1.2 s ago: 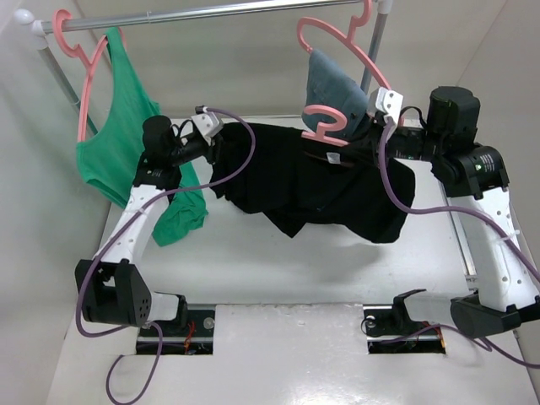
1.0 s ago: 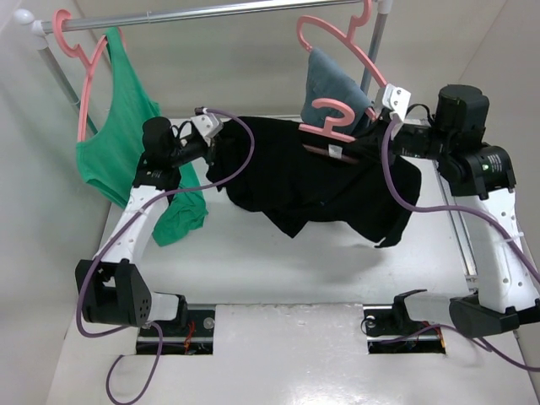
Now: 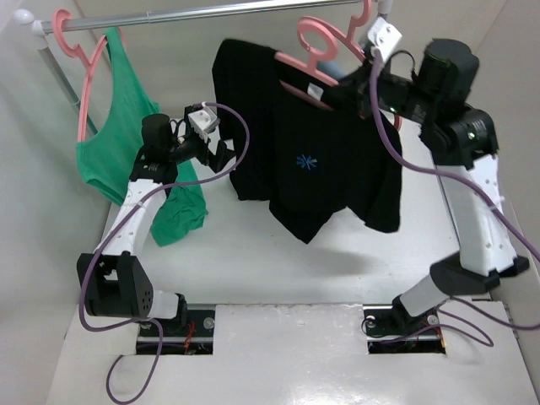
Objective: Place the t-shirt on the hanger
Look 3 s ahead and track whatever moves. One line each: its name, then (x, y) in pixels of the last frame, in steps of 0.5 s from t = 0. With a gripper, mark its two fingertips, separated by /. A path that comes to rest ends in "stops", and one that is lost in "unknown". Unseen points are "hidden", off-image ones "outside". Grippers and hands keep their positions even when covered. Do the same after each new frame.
black t-shirt: (305, 137) (301, 124) (300, 116) (299, 116) (301, 116) stops
pink hanger: (309, 79) (308, 59) (311, 48) (309, 54) (310, 55) stops
robot's left gripper: (215, 129)/(236, 152) (214, 134)/(236, 158) (215, 141)/(237, 165) (216, 164)/(238, 186) (214, 197)/(237, 215) (212, 209)/(237, 226) (208, 205)/(235, 221)
robot's right gripper: (330, 85)/(331, 84) (327, 51)/(328, 50) (318, 53)/(320, 53) (303, 82)/(333, 63) (297, 133)/(324, 99) (309, 222)/(329, 202) (358, 216)/(386, 216)

